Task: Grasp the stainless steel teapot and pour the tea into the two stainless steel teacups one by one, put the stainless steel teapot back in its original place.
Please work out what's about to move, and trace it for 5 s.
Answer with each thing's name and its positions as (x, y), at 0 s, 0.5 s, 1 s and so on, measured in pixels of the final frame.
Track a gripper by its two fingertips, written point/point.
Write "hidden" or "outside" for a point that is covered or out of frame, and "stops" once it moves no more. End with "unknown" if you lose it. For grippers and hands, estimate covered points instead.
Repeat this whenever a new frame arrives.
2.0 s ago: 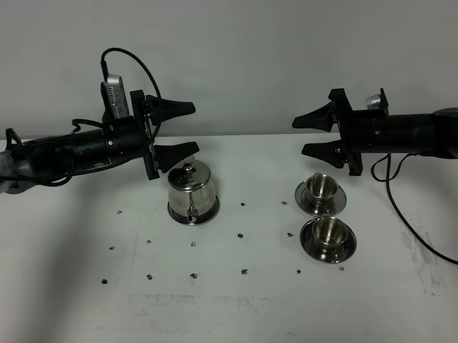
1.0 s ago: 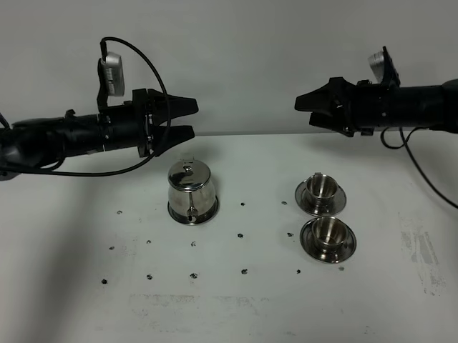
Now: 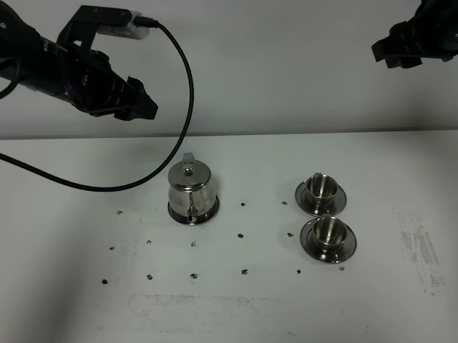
left gripper: (157, 109)/(149, 114) (128, 100)/(117, 106) (119, 96)/(108, 105) (118, 95)/(108, 104) (119, 96)/(108, 105) (118, 97)/(108, 106) (118, 101)/(107, 109) (123, 103)/(114, 111) (130, 73)/(135, 90) (186, 67)/(194, 86) (189, 95)/(201, 113)
right gripper: (373, 51)/(386, 61) (404, 47)/(431, 55) outside outside outside outside outside outside outside outside outside

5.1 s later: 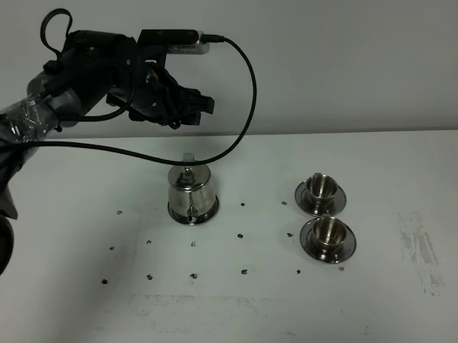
left gripper: (188, 101)/(200, 118) (189, 128)/(205, 139) (185, 141)/(200, 148) (181, 151)/(195, 156) (176, 155)/(190, 160) (168, 162)/(182, 168) (164, 176)/(179, 182) (161, 183)/(178, 186) (130, 158)/(142, 166) (124, 167)/(121, 185) (139, 180)/(134, 200)

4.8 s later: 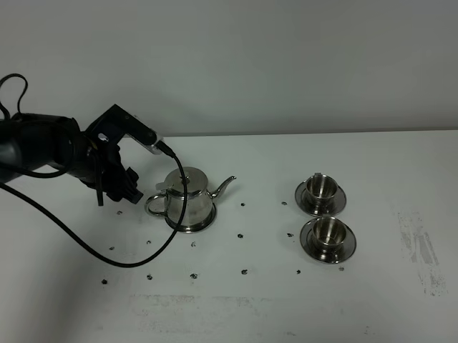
left gripper: (134, 177)/(129, 197) (150, 187)/(145, 206) (153, 196)/(148, 215) (144, 195)/(138, 215) (135, 194)/(128, 215) (152, 181)/(148, 204) (165, 187)/(171, 205) (166, 202)/(182, 214) stops

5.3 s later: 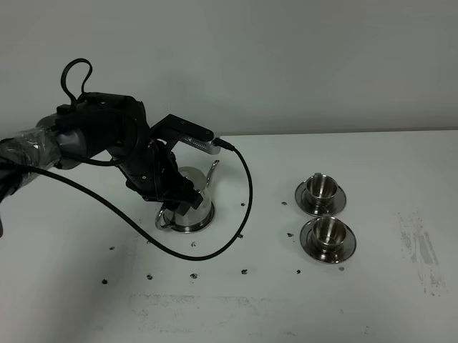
stainless steel teapot: (187, 198) (188, 196) (190, 194) (190, 180) (229, 161) (267, 169) (268, 175) (268, 179) (271, 184) (269, 187) (267, 191)
left gripper: (165, 204)/(183, 213) (167, 207)/(179, 213) (169, 208)/(174, 211) (167, 194)/(173, 197) (202, 177)/(207, 180) (234, 181)/(239, 184) (234, 179)/(238, 183) (236, 175)/(238, 179) (240, 175)/(242, 179) stops

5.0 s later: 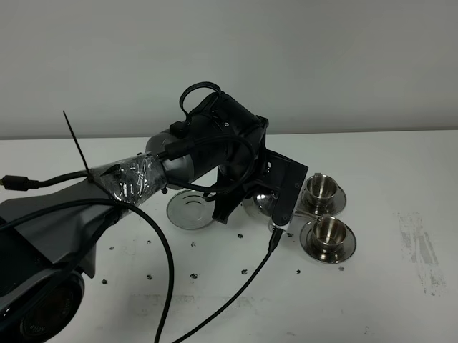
stainless steel teapot: (267, 191) (274, 185) (275, 182) (277, 180) (279, 179) (281, 178) (282, 177) (284, 176) (285, 174) (286, 174) (282, 180)
left gripper: (242, 175)/(243, 179) (250, 168)/(251, 173) (252, 164)/(252, 168) (254, 161)/(254, 165) (257, 160)/(257, 165) (260, 159)/(259, 163) (262, 157)/(261, 161) (265, 154)/(264, 158) (267, 152)/(265, 156) (268, 152)/(266, 156) (261, 159)/(260, 164)

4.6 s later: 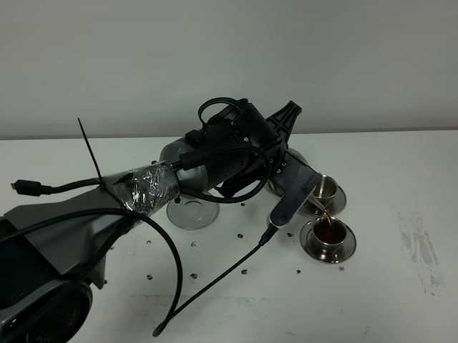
stainless steel teapot: (286, 174) (281, 181) (284, 199) (283, 187) (261, 202) (251, 217) (251, 202) (251, 178) (251, 153) (259, 155) (267, 159)
left gripper: (268, 152)/(266, 156) (260, 161)/(260, 165) (255, 188)/(257, 193) (247, 189)/(250, 194) (228, 214)/(232, 218) (222, 233)/(227, 236) (223, 218)/(228, 221) (222, 193)/(227, 197) (221, 169)/(226, 173) (228, 165)/(232, 169) (236, 162)/(239, 166)

